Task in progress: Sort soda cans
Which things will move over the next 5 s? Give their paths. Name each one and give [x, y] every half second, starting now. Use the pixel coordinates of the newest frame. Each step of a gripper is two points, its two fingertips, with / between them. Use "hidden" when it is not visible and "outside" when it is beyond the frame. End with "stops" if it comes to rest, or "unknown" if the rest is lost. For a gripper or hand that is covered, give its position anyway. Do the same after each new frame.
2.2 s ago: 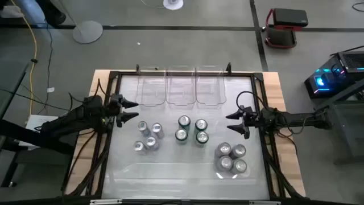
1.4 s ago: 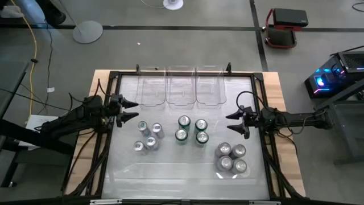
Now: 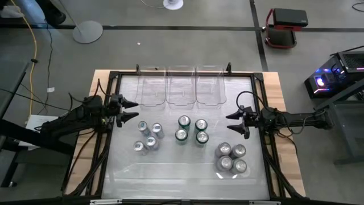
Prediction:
robot's left gripper: [139, 105]/[139, 113] [135, 98]/[130, 108] [145, 105]/[138, 115] [151, 105]/[151, 117] [143, 116]/[143, 128] [139, 119]/[139, 131] [144, 121]/[143, 133] [145, 123]/[144, 133] [143, 122]/[143, 130] [150, 88]/[151, 97] [155, 85]/[155, 93]

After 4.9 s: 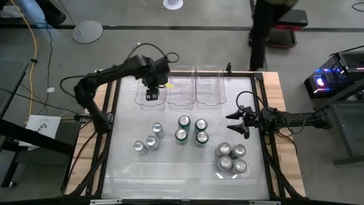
robot's left gripper: [155, 84]/[155, 92] [159, 89]/[159, 96] [161, 90]/[162, 97] [159, 94]/[160, 102] [158, 95]/[159, 103] [158, 92]/[159, 102] [152, 80]/[154, 91] [145, 94]/[150, 109] [151, 121]/[156, 134] [147, 132]/[152, 144] [149, 135]/[153, 146]

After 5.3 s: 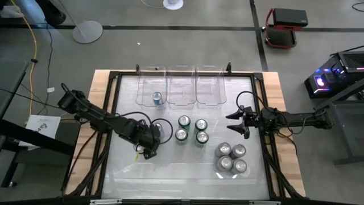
slim silver-blue can: hidden hidden [155, 137] hidden hidden [148, 97] stops
slim silver-blue can: [158, 130] [158, 130] hidden hidden [154, 119] stops
robot's left gripper: [150, 135]/[154, 146] [152, 137]/[154, 146] [155, 127]/[157, 136] [152, 92]/[154, 102] [140, 79]/[143, 88] [144, 88]/[147, 95] [147, 94]/[149, 102] [148, 94]/[151, 103] [143, 88]/[146, 99] [144, 114]/[146, 127] [143, 140]/[139, 154]

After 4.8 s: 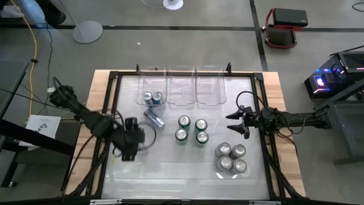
robot's left gripper: [142, 134]/[141, 148] [142, 142]/[136, 155] [144, 140]/[139, 152] [145, 144]/[141, 157] [142, 142]/[137, 154] [144, 142]/[140, 152] [142, 138]/[146, 147] [143, 135]/[149, 143] [144, 132]/[150, 142] [145, 134]/[141, 147] [152, 133]/[147, 145]

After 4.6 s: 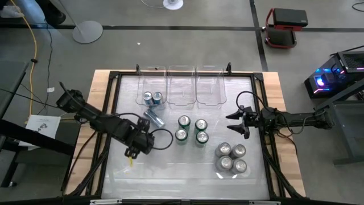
slim silver-blue can: hidden hidden hidden hidden [153, 130] [156, 113] [158, 96] [160, 88] [160, 91] stops
robot's left gripper: [147, 132]/[143, 144] [152, 134]/[147, 145] [152, 135]/[145, 146] [150, 136]/[147, 145] [149, 121]/[150, 129] [144, 74]/[148, 81] [153, 76]/[155, 82] [156, 80]/[159, 86] [156, 85]/[159, 92] [156, 86]/[159, 93] [154, 79]/[157, 87]

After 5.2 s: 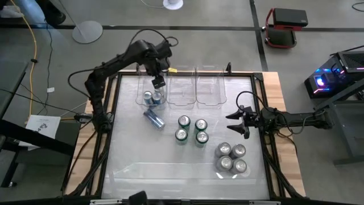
slim silver-blue can: [154, 119] [154, 119] [154, 119] [150, 123] [146, 128] [142, 132] [139, 135] [136, 138] [136, 134] [142, 124] [151, 120]
robot's left gripper: [156, 74]/[159, 83] [164, 109]/[164, 120] [154, 116]/[158, 124] [157, 120]/[160, 124] [140, 125]/[143, 128] [129, 127]/[135, 129] [123, 139]/[134, 139] [129, 134]/[139, 132] [132, 128]/[140, 128] [141, 119]/[147, 120] [150, 115]/[156, 120]

